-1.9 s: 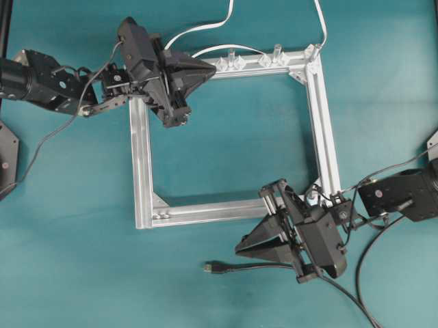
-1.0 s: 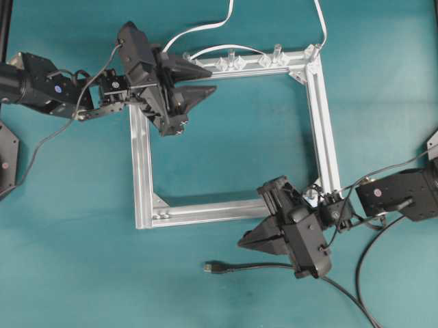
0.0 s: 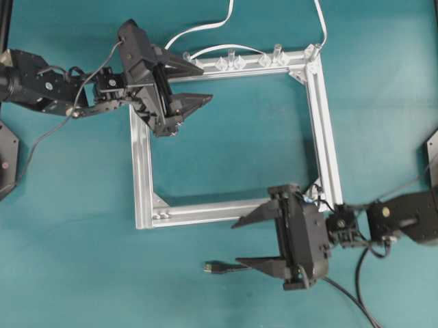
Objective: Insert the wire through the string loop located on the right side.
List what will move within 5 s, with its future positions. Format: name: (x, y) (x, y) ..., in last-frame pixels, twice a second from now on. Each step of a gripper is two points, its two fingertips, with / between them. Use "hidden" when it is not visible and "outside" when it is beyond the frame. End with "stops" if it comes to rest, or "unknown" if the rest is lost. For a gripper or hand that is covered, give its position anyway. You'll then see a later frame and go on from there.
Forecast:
black USB cable: (322, 277) (322, 277) (322, 277) (322, 277) (322, 277) (321, 277) (319, 276) (321, 275) (323, 275) (342, 270) (366, 264)
robot's left gripper: (200, 68)/(213, 102) (200, 68)/(213, 102) (201, 69)/(213, 103) (203, 75)/(214, 110) (202, 76)/(214, 111) (202, 76)/(214, 111) (202, 76)/(214, 111) (202, 76)/(214, 111) (201, 79)/(213, 113) (200, 80)/(212, 114) (198, 83)/(209, 117)
robot's right gripper: (236, 265)/(231, 224) (238, 268)/(238, 227) (234, 283)/(233, 243) (230, 284)/(229, 246) (229, 287)/(228, 249) (228, 269)/(228, 264) (226, 269)/(226, 264) (229, 270)/(229, 265) (229, 274)/(229, 268) (244, 269)/(244, 263) (295, 252)/(294, 247)

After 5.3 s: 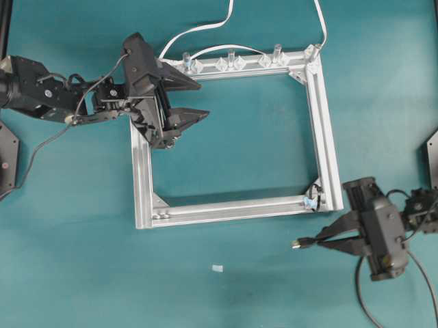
black USB cable: (381, 260) (381, 252) (381, 244) (381, 237) (382, 231) (382, 231) (382, 231) (385, 235) (385, 242) stops
robot's left gripper: (198, 83)/(209, 117) (198, 83)/(209, 117) (198, 82)/(209, 116) (197, 82)/(209, 116) (197, 82)/(209, 116) (198, 82)/(209, 116) (197, 82)/(209, 116) (201, 80)/(213, 114) (226, 103)/(233, 140) (238, 138)/(241, 177) (237, 165)/(238, 205)
robot's right gripper: (317, 244)/(315, 239) (342, 230)/(340, 225) (357, 223)/(356, 217) (350, 198)/(349, 193) (350, 195)/(349, 190) (350, 195)/(349, 190) (349, 195)/(348, 190) (335, 200)/(334, 195) (319, 201)/(318, 196) (314, 197)/(314, 192) (314, 197)/(313, 191)

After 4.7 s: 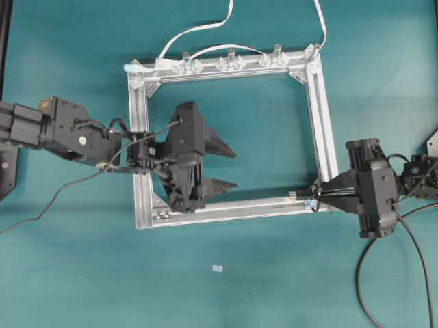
black USB cable: (382, 240) (382, 240) (382, 240) (382, 240) (382, 240) (382, 240) (382, 240) (382, 240) (380, 242) (379, 243) (373, 241)
robot's left gripper: (234, 152)/(237, 190) (242, 177)/(241, 217) (258, 181)/(258, 221) (295, 187)/(295, 227) (308, 181)/(309, 221) (310, 183)/(311, 221) (305, 195)/(306, 209) (304, 196)/(305, 209) (301, 202)/(301, 216) (298, 204)/(298, 218) (290, 203)/(289, 217)
robot's right gripper: (314, 197)/(313, 191) (314, 197)/(313, 191) (314, 197)/(313, 191) (313, 196)/(313, 191) (313, 195)/(313, 190) (313, 195)/(312, 190) (313, 196)/(312, 191) (315, 197)/(315, 191) (320, 213)/(316, 174) (321, 216)/(316, 173) (321, 216)/(317, 173)

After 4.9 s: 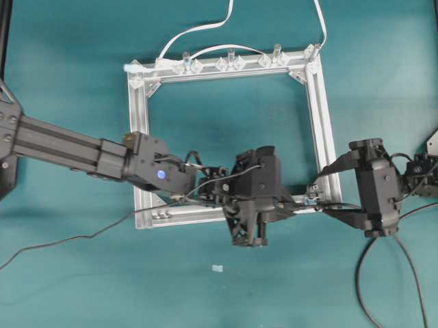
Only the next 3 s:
black USB cable: (376, 243) (357, 234) (340, 223) (323, 211) (310, 204) (305, 202) (306, 199)
robot's left gripper: (295, 204)/(295, 218) (255, 197)/(254, 211) (215, 201)/(214, 215) (169, 203)/(168, 217) (124, 209)/(123, 223) (107, 207)/(107, 220) (104, 198)/(105, 230)

